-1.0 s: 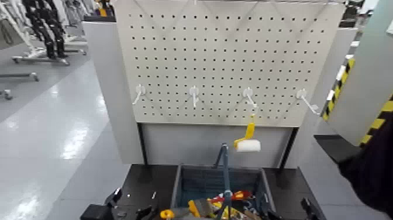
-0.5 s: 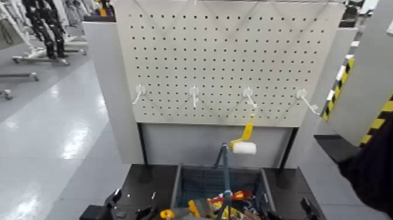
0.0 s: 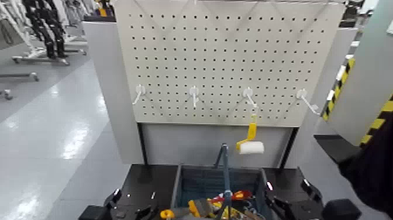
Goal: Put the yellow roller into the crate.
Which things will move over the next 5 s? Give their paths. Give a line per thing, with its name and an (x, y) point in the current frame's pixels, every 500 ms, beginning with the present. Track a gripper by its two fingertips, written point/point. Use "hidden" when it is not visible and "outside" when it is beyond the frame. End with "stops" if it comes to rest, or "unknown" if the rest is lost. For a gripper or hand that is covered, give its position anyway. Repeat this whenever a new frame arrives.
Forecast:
robot's right gripper: (268, 189)/(303, 185) (270, 170)/(301, 161) (268, 155)/(293, 142) (260, 146)/(281, 131) (253, 141)/(271, 124) (245, 138)/(260, 122) (240, 134)/(247, 126) (242, 128)/(243, 128) (243, 127)/(243, 127) (243, 127)/(244, 127) (252, 126)/(252, 125)

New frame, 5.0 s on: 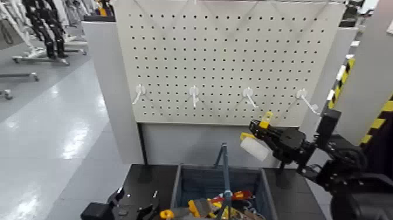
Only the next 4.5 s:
yellow paint roller: (257, 139) (264, 154) (254, 173) (243, 187) (235, 198) (230, 205) stops
robot's right gripper: (252, 126)/(252, 125) (260, 138)/(260, 138) (253, 156)/(253, 156) (241, 169)/(241, 169) (240, 173)/(248, 170) (251, 170)/(272, 165) (265, 171)/(296, 170) (268, 184)/(302, 186) (268, 195)/(306, 197) (267, 201)/(305, 202)

